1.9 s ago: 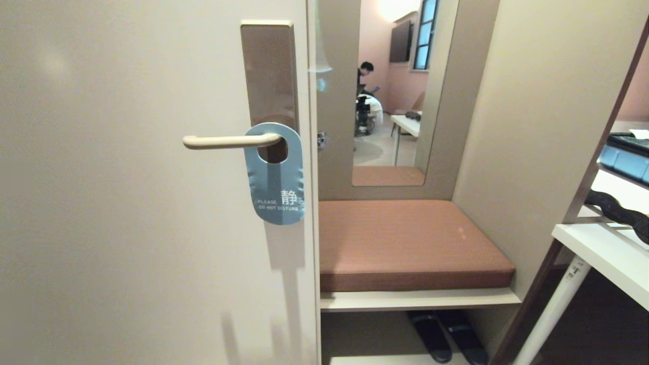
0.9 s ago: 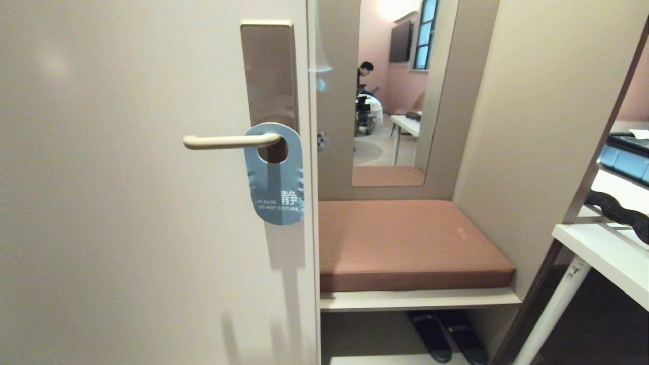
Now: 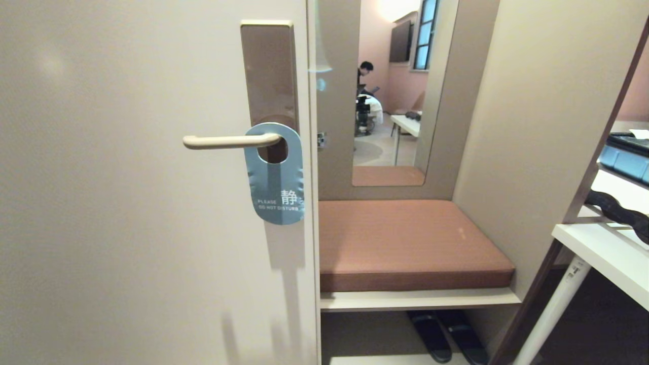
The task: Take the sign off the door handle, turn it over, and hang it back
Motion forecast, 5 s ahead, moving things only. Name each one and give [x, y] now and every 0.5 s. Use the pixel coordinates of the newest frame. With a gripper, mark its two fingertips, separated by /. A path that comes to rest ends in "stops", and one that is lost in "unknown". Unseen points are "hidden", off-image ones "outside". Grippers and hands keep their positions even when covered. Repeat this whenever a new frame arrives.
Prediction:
blue do-not-disturb sign: [275, 173] [299, 173] [324, 173] [340, 173] [351, 173] [362, 173] stops
robot's right gripper: outside outside outside outside outside outside outside outside outside outside [587, 179]/[588, 179]

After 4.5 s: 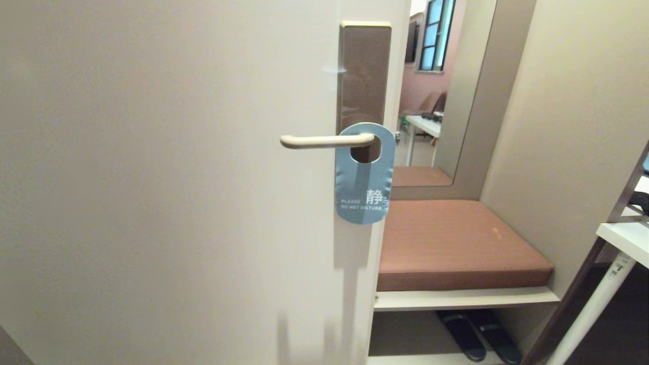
robot's right gripper: outside [594, 180]/[595, 180] [512, 167]/[513, 166] [468, 168]/[468, 168] [439, 186]/[439, 185] [423, 197]/[423, 196] [419, 201]/[419, 201] [417, 212]/[416, 194] [405, 216]/[406, 184] [394, 227]/[394, 188] [388, 228]/[387, 187]

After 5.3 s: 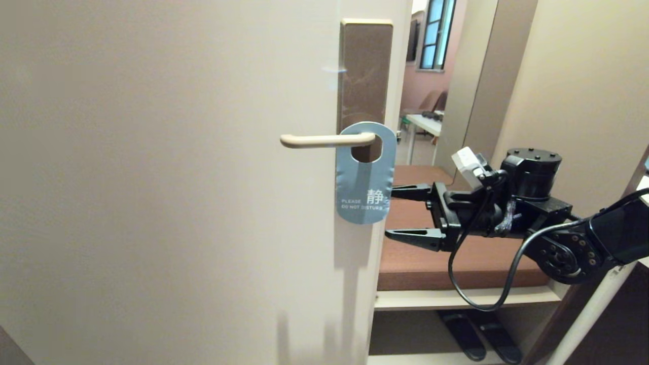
robot's right gripper: [387, 229]/[386, 188] [381, 223]/[380, 182] [380, 227]/[378, 184] [378, 233]/[375, 188] [373, 233]/[370, 187] [364, 230]/[362, 184] [358, 226]/[356, 181] [356, 224]/[355, 181] [355, 216]/[355, 175] stops

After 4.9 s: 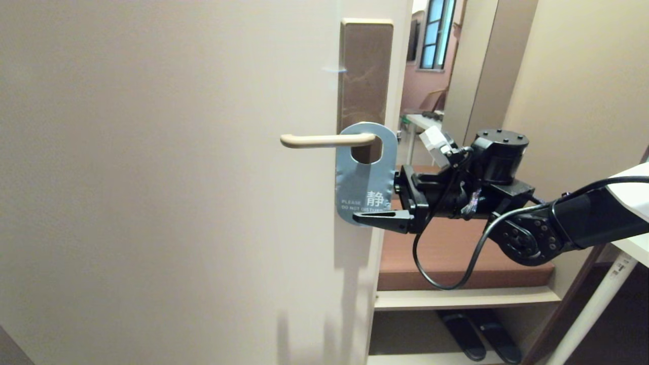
blue do-not-disturb sign: [365, 175] [365, 176] [365, 176] [365, 178] [366, 178] [366, 176] [362, 176] [358, 176] [354, 176] [354, 178] [348, 178]
robot's right gripper: [354, 213]/[354, 172] [354, 210]/[354, 170] [353, 197]/[354, 175] [354, 185]/[354, 184] [355, 185]/[355, 184] [355, 181]/[355, 180] [350, 182]/[351, 181] [345, 179]/[346, 178] [343, 179]/[344, 178] [341, 184]/[342, 183] [335, 183]/[336, 182]

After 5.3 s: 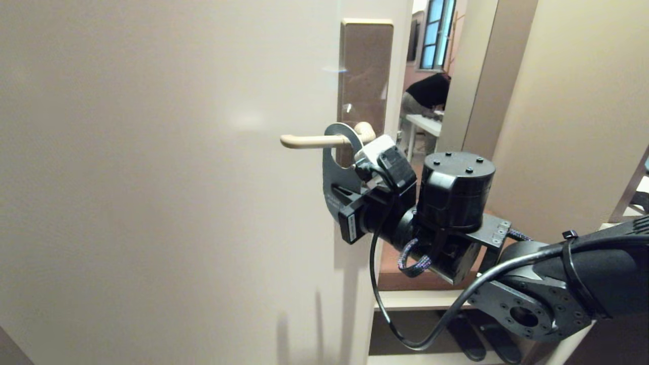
blue do-not-disturb sign: [345, 177] [334, 178] [326, 178] [313, 176] [304, 174] [296, 174] [296, 179] [298, 184] [293, 185] [287, 186] [305, 199]
robot's right gripper: [333, 182]/[334, 181] [324, 183]/[325, 182] [317, 183]/[318, 182] [303, 180]/[304, 179] [296, 178]/[297, 178] [288, 178]/[289, 177] [281, 184]/[283, 184] [284, 190]/[286, 189] [281, 175]/[282, 174] [279, 176]/[280, 175] [292, 203]/[293, 202]

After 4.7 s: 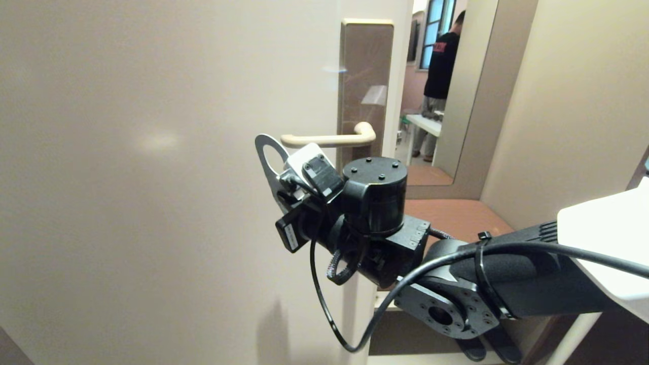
blue do-not-disturb sign: [285, 187] [322, 209] [376, 227] [463, 231] [544, 266] [623, 305] [648, 359] [648, 364] [648, 364] hidden hidden
robot's right gripper: [279, 188]/[281, 187] [313, 215]/[314, 214] [362, 234]/[363, 233] [438, 236]/[440, 235] [536, 246]/[537, 245] [599, 302]/[600, 302] outside outside outside stops

